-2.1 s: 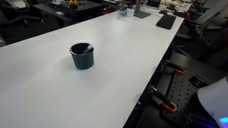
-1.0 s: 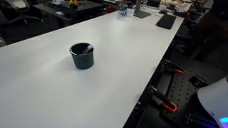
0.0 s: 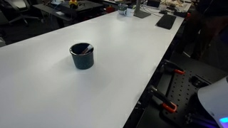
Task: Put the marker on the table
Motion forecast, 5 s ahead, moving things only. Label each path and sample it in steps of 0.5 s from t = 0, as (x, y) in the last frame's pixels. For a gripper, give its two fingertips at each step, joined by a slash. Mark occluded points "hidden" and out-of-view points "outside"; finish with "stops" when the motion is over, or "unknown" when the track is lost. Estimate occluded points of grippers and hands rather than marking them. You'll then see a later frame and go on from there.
gripper: outside outside (85, 10)/(79, 11) (75, 23)/(71, 25) (74, 29)/(71, 32) (77, 32)/(74, 36) (75, 35)/(71, 39) (65, 38)/(60, 44) (63, 43)/(57, 50) (64, 49)/(57, 56) (64, 49)/(57, 56)

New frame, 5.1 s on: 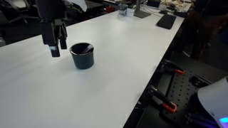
gripper: (64, 49)/(58, 56) (64, 50)/(57, 57) (68, 54)/(59, 62) (83, 53)/(74, 63) (102, 39)/(98, 50) (100, 34)/(98, 48) (94, 33)/(92, 49) (96, 36)/(93, 50) (92, 38)/(90, 52) (86, 42)/(85, 53) (86, 39)/(83, 51)

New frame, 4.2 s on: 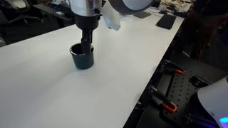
gripper: (89, 39)/(88, 54) (86, 42)/(84, 51) (87, 37)/(82, 50) (87, 39)/(81, 51) (87, 38)/(81, 50) (87, 39)/(80, 50) (88, 39)/(80, 50) (90, 40)/(81, 49) (89, 42)/(83, 48) (86, 44)/(85, 45) (89, 44)/(83, 48)

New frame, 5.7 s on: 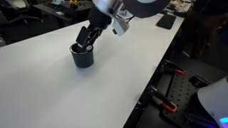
red-capped marker: (84, 52) (83, 52) (81, 53) (80, 54) (79, 54) (78, 55) (79, 52) (83, 46) (86, 37) (93, 26) (101, 25)
dark green mug: (82, 55) (82, 55) (80, 55) (78, 56) (78, 57) (76, 58) stops
gripper: (90, 43)/(80, 50) (89, 45)/(80, 51) (85, 48)/(82, 49) (85, 47)/(83, 49) (84, 48)/(81, 49) (83, 46)/(81, 48) (84, 40)/(81, 42) (86, 37)/(84, 39) (89, 29)/(87, 33) (94, 16)/(93, 20) (106, 16)/(105, 20)

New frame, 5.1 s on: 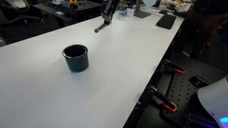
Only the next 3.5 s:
red-capped marker: (103, 26) (103, 33) (109, 41) (111, 47) (113, 52) (115, 57) stops
gripper: (108, 19)/(106, 23) (109, 26)/(107, 29) (115, 35)/(113, 37) (114, 43)/(114, 46) (117, 44)/(116, 47) (118, 44)/(117, 50) stops

